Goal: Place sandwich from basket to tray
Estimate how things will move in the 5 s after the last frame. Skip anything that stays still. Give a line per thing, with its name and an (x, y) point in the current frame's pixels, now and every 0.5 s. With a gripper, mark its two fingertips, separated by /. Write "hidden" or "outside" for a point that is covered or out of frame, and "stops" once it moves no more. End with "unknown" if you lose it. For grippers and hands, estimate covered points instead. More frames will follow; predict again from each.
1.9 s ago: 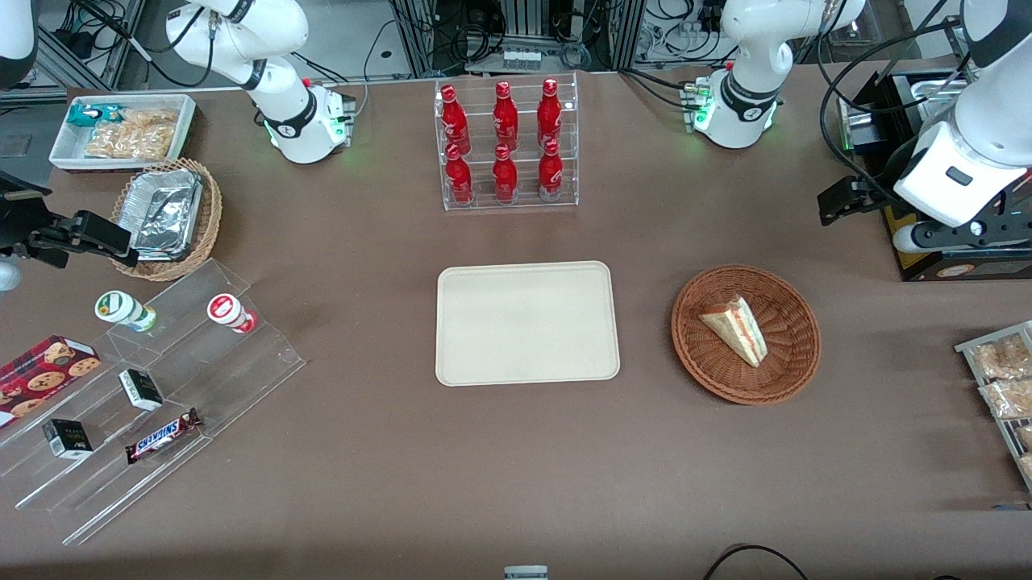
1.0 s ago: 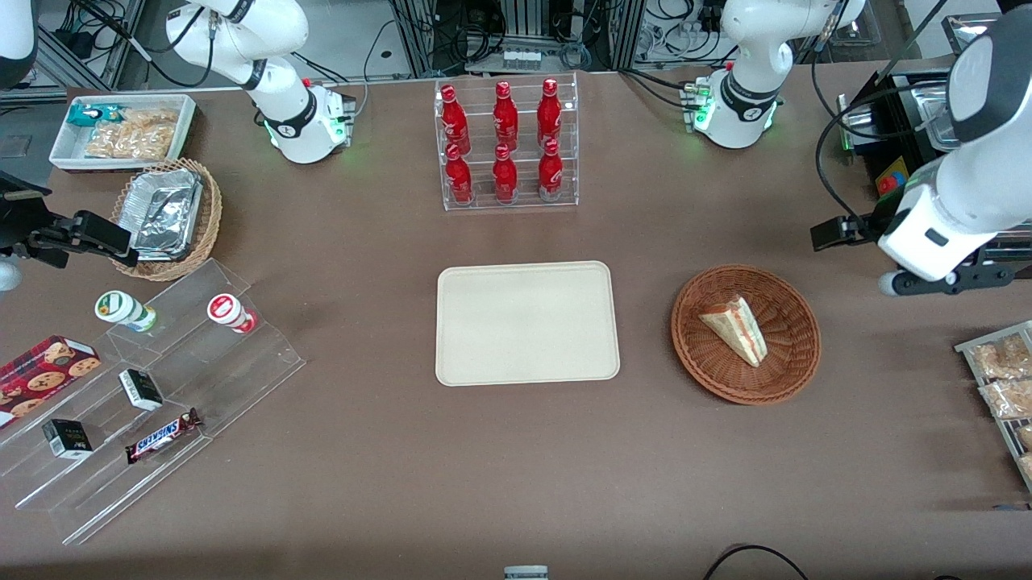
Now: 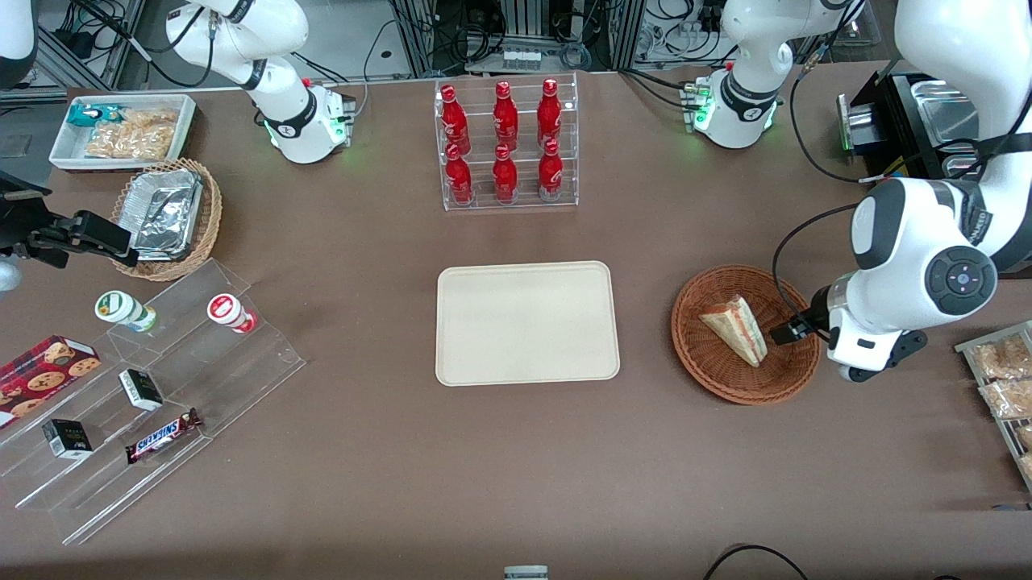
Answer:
gripper: (777, 332)/(819, 307) (743, 353)/(776, 322) (716, 345)/(748, 315) (716, 338)/(748, 308) (721, 335)/(754, 306) (733, 343)/(766, 313) (731, 336)/(764, 307) (723, 332)/(753, 305) (719, 328)/(738, 310) (729, 330)/(735, 324) (744, 334)/(751, 329)

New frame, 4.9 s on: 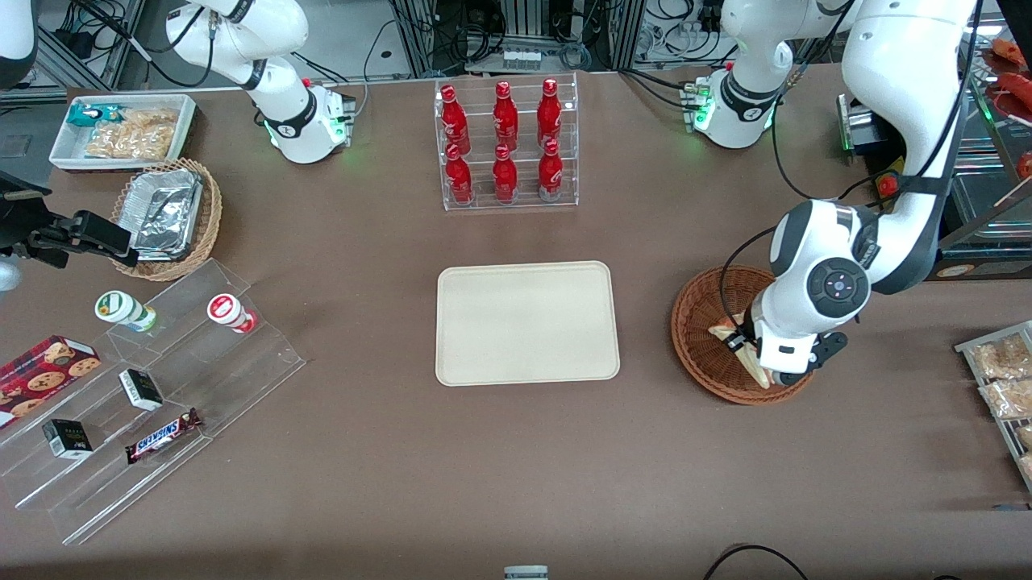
triangular sandwich: (743, 350) (719, 342) (658, 343) (596, 345) (552, 344) (537, 350) (529, 346) (527, 346) (527, 336) stops
gripper: (739, 336)/(746, 330) (713, 324)/(721, 319) (642, 319)/(652, 316) (591, 309)/(603, 309) (545, 307)/(555, 307) (535, 317)/(546, 317) (528, 314)/(541, 314) (516, 320)/(547, 319) (526, 342)/(571, 335) (597, 351)/(646, 335) (742, 297)/(801, 283)

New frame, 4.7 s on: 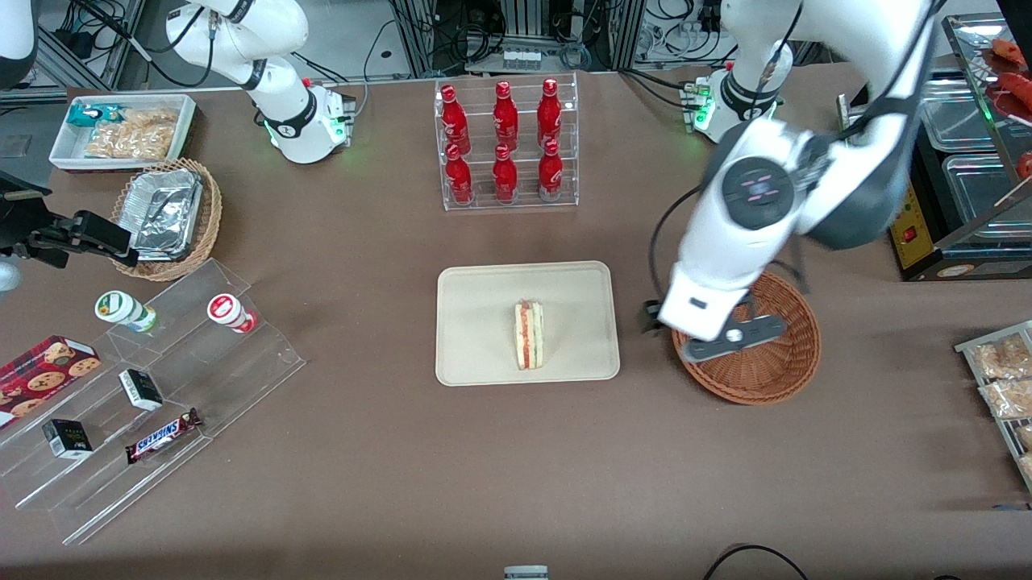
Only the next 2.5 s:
gripper: (656, 332)/(710, 315) (789, 265)/(852, 250) (833, 215)/(902, 206) (832, 198)/(902, 189) (839, 188)/(907, 177) (840, 184)/(908, 173)

